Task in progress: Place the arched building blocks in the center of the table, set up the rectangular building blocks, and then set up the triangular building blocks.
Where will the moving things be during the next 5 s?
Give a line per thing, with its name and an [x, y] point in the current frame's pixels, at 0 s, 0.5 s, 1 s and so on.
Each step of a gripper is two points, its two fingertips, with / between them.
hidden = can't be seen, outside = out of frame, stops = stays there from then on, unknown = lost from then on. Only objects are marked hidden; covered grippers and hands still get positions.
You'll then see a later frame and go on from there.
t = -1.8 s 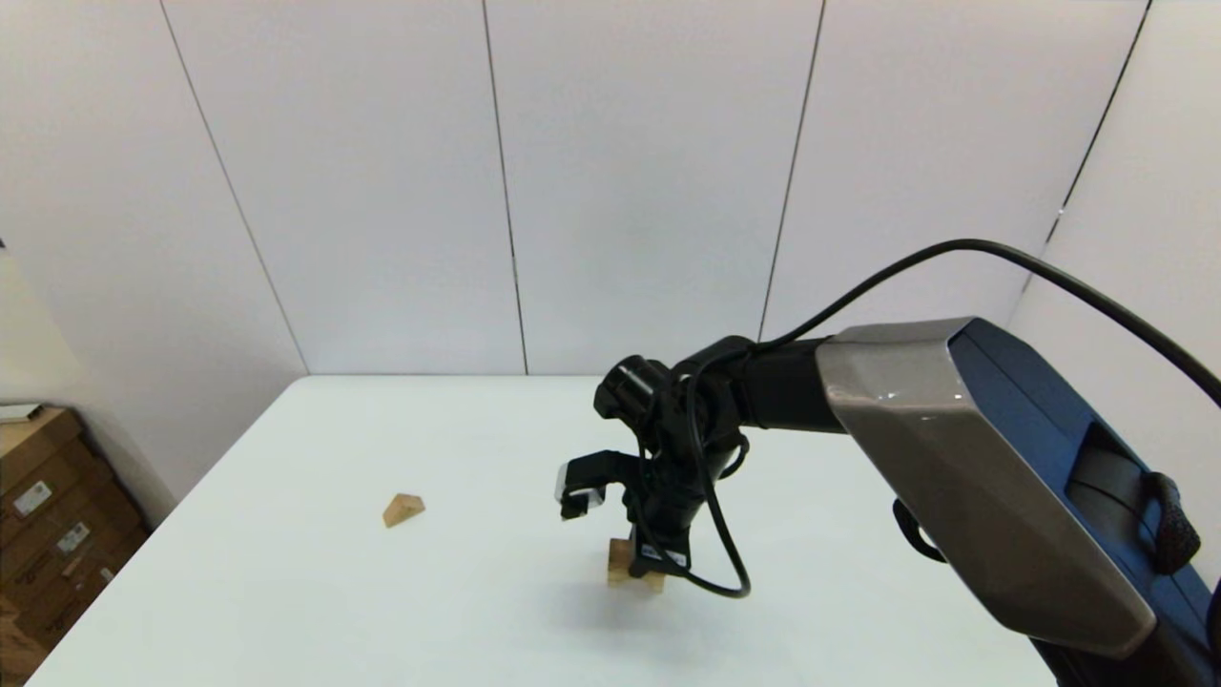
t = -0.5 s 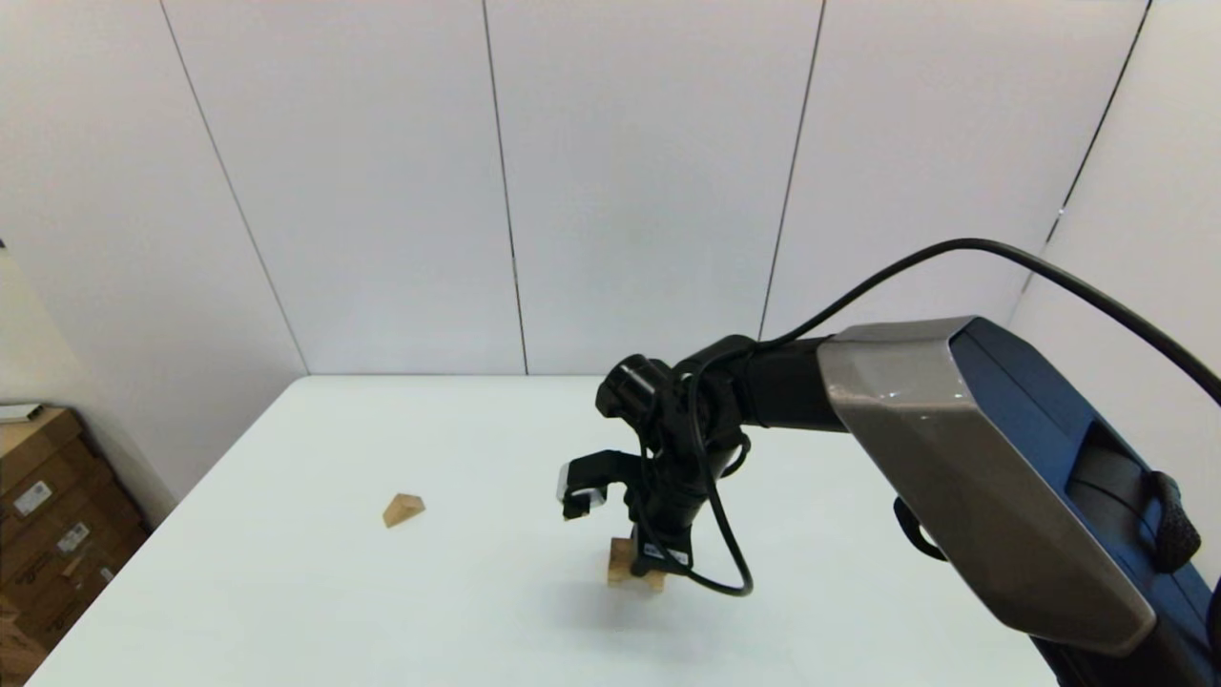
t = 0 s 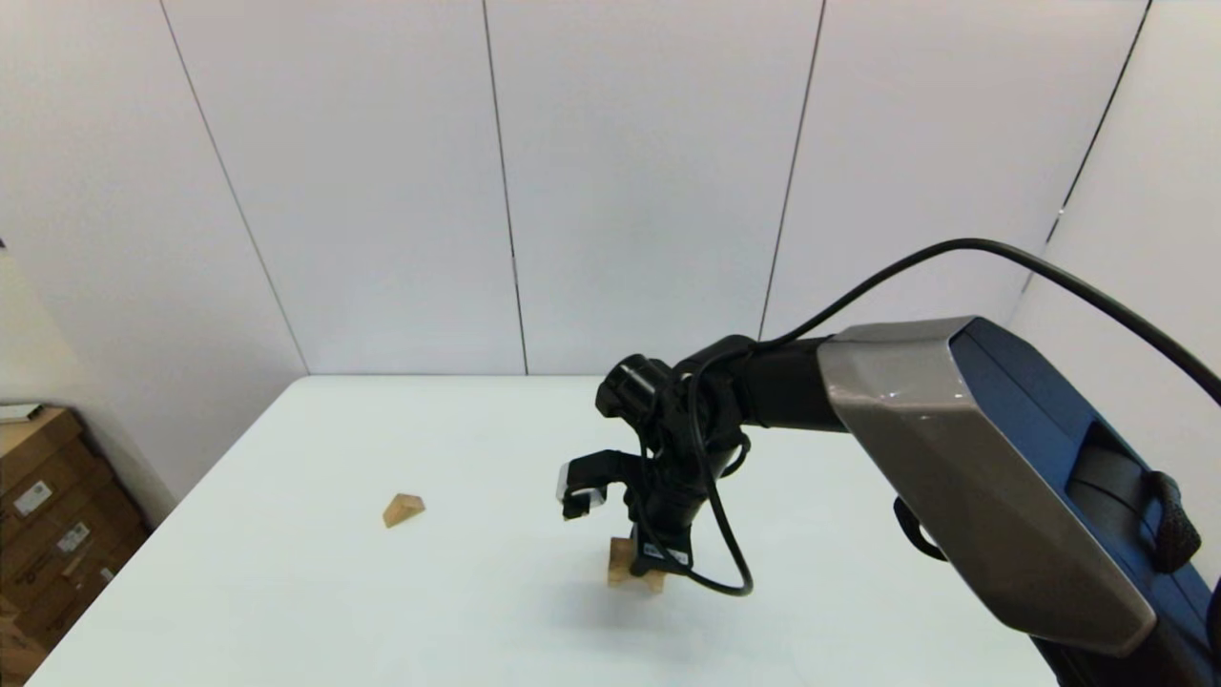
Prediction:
robot's right gripper: [640, 567]/[640, 548] [640, 568]/[640, 549] [640, 570]/[639, 548] [640, 589]/[640, 529] [654, 505]/[668, 433] [794, 401]/[837, 323] [1132, 472]/[1208, 396] outside outside outside outside

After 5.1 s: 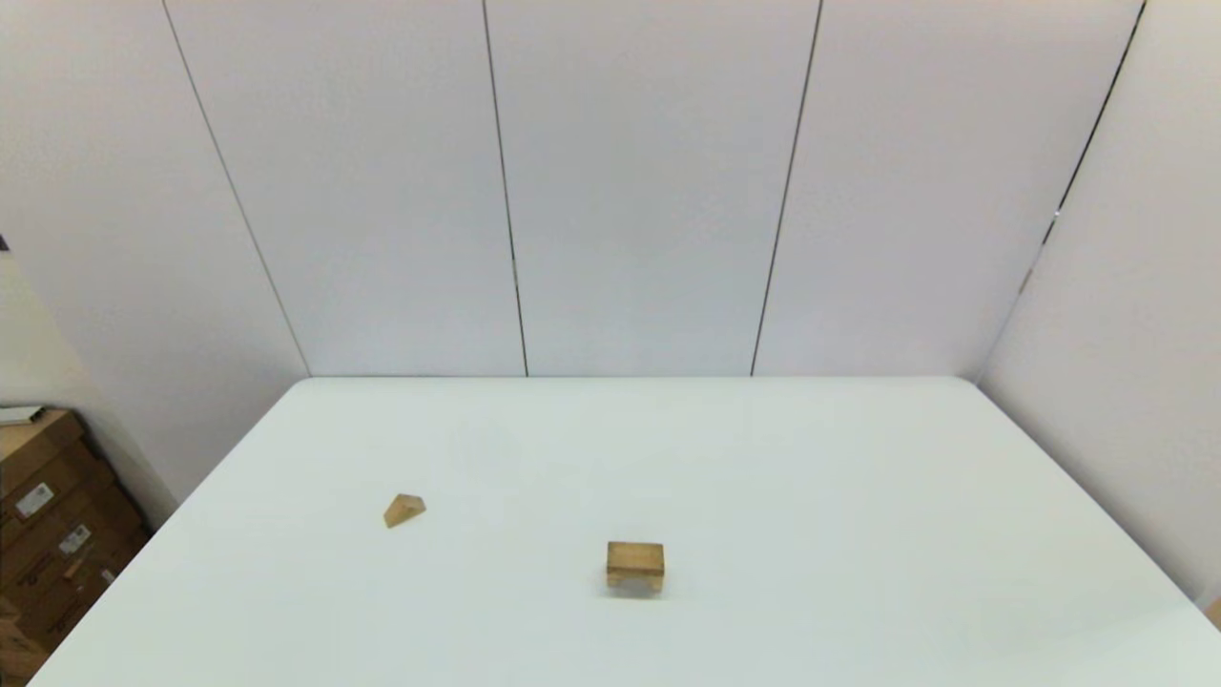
robot's left gripper: outside outside outside outside outside outside outside outside outside outside [145, 468]/[255, 492]

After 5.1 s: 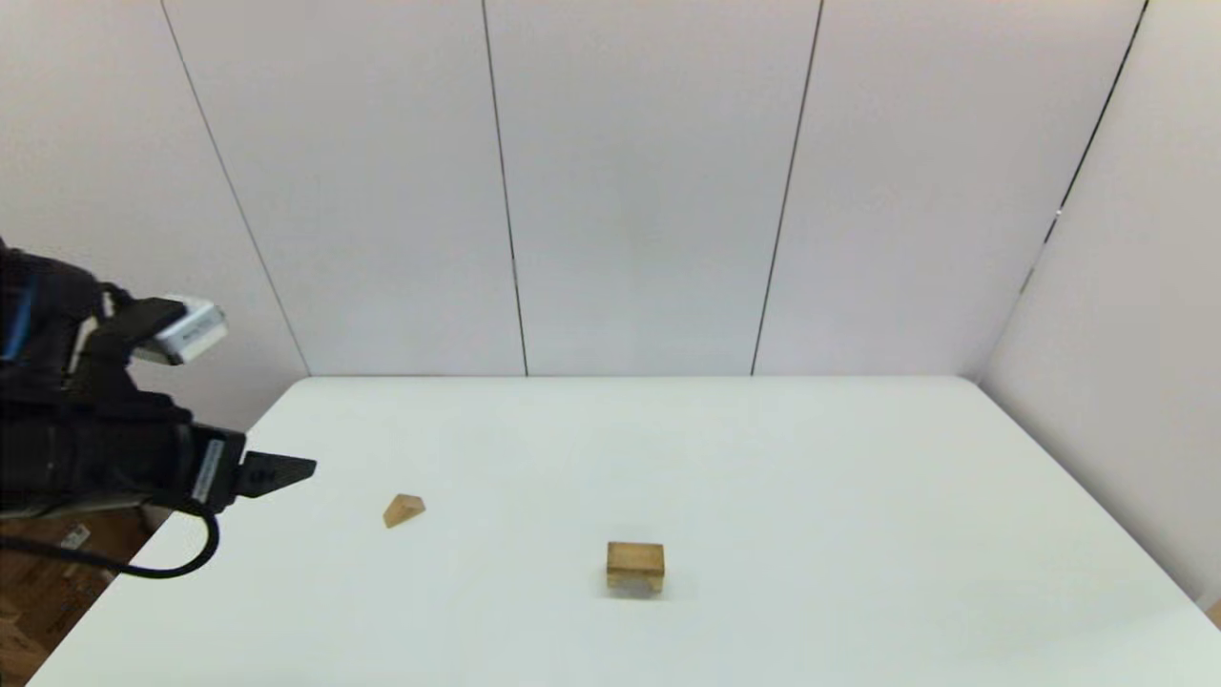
robot's left gripper: [198, 450]/[297, 471] [282, 470]/[357, 494] [316, 468]/[367, 509] [346, 487]/[388, 526] [361, 491]/[395, 533] [380, 480]/[413, 522] [381, 483]/[414, 525] [383, 487]/[416, 528] [388, 494]/[412, 523] [396, 501]/[404, 509] [390, 485]/[397, 494]

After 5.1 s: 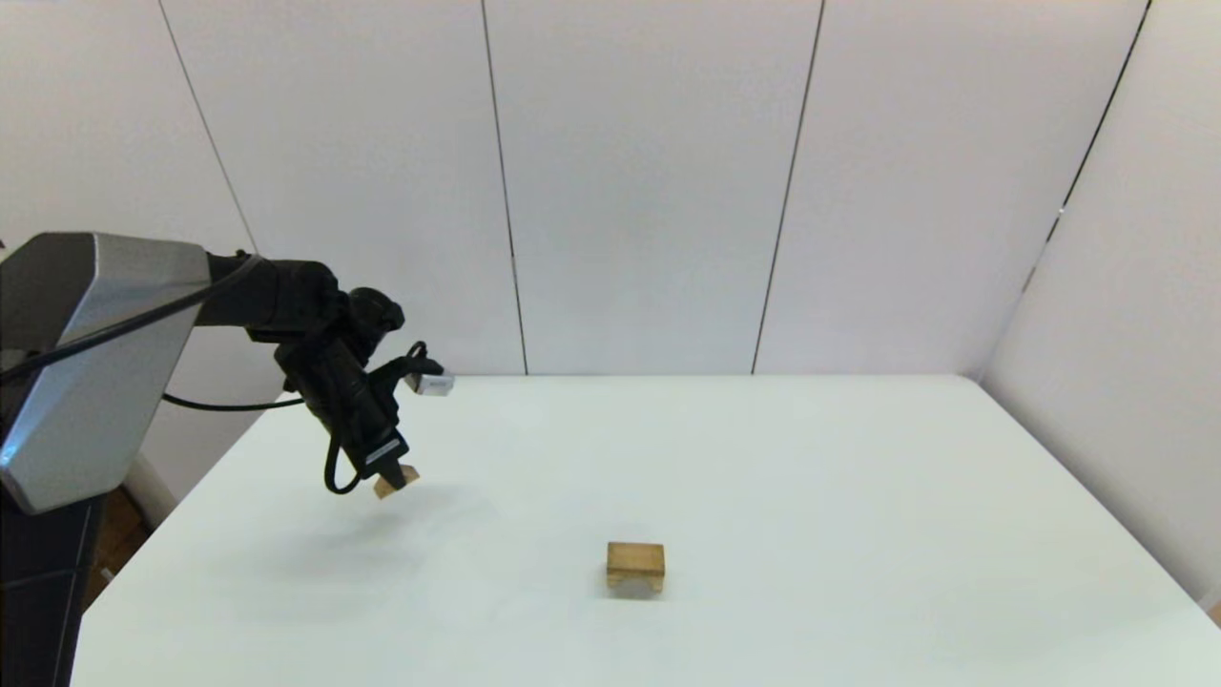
triangular wooden block: [395, 481] [463, 478] [553, 501] [607, 523] [625, 537] [627, 544] stops
robot's left gripper: [393, 476]/[400, 486] [459, 470]/[461, 485] [565, 502]/[565, 520] [609, 518]/[609, 536] [623, 529]/[623, 547] [626, 538]/[626, 557] stops

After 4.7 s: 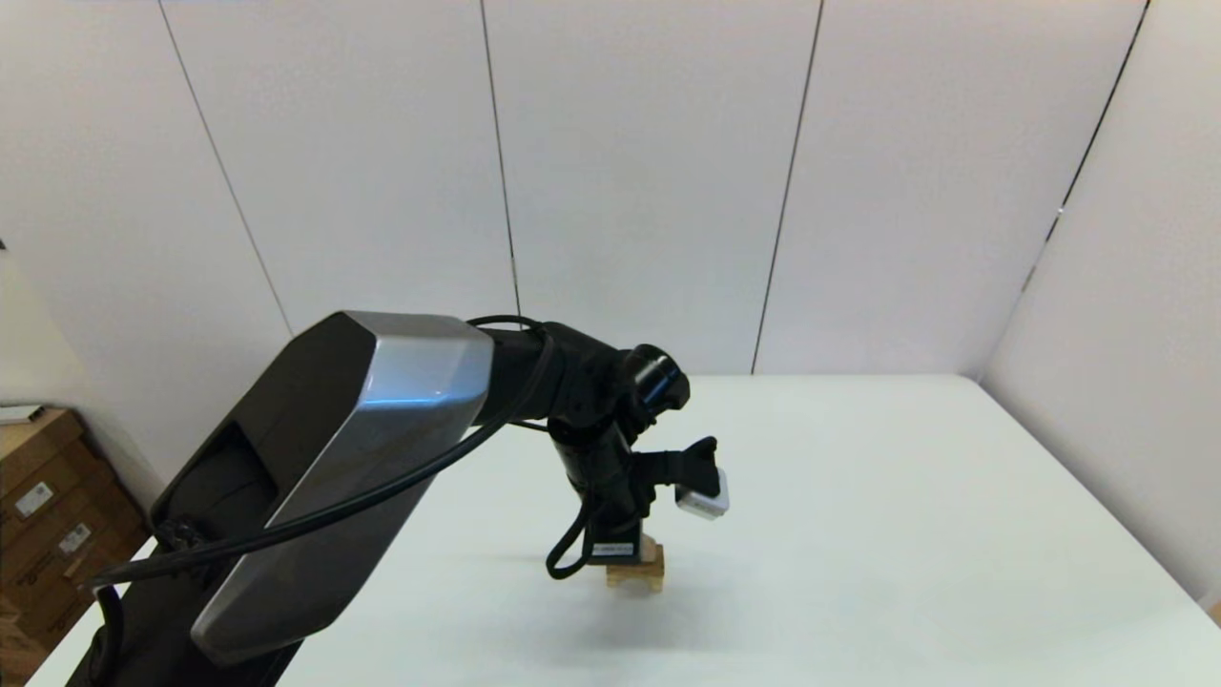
robot's left gripper: [629, 539]/[629, 557] [629, 539]/[629, 557] [631, 535]/[631, 553] [630, 532]/[630, 550] [630, 537]/[630, 555] [632, 538]/[631, 556] [630, 538]/[630, 556] [631, 519]/[629, 572] [629, 469]/[634, 541] [526, 339]/[572, 407] [247, 220]/[357, 286]

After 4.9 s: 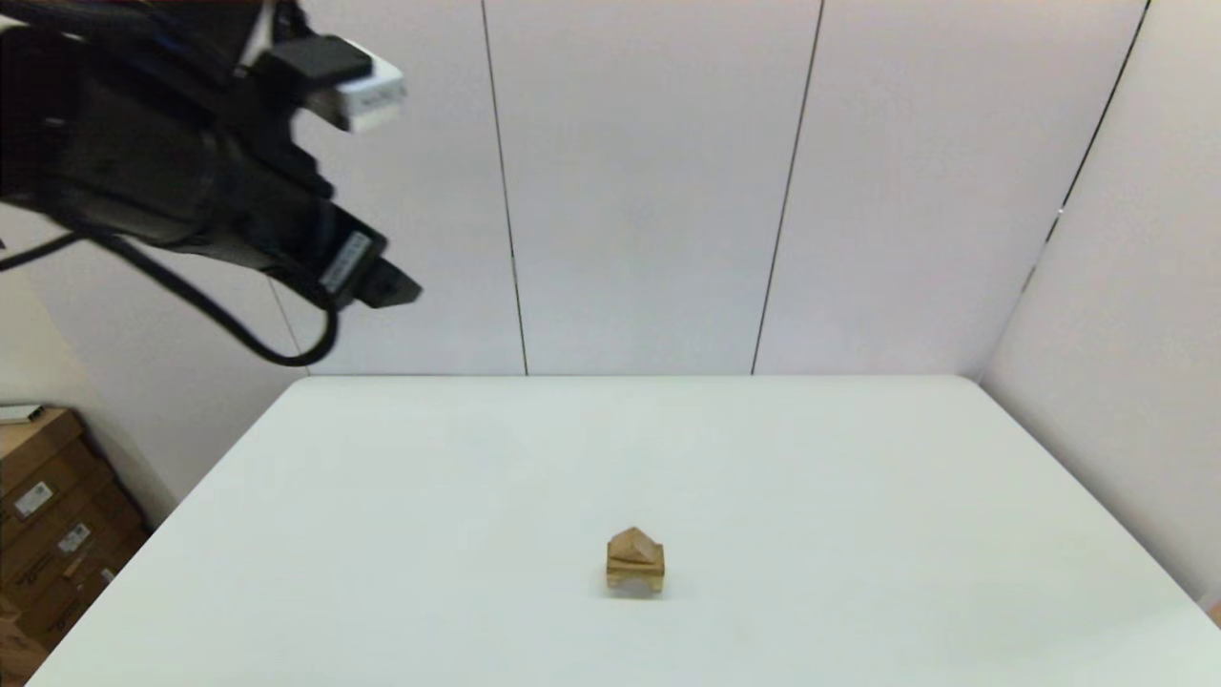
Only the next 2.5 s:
robot's left gripper: [302, 229]/[402, 294] outside outside outside outside outside

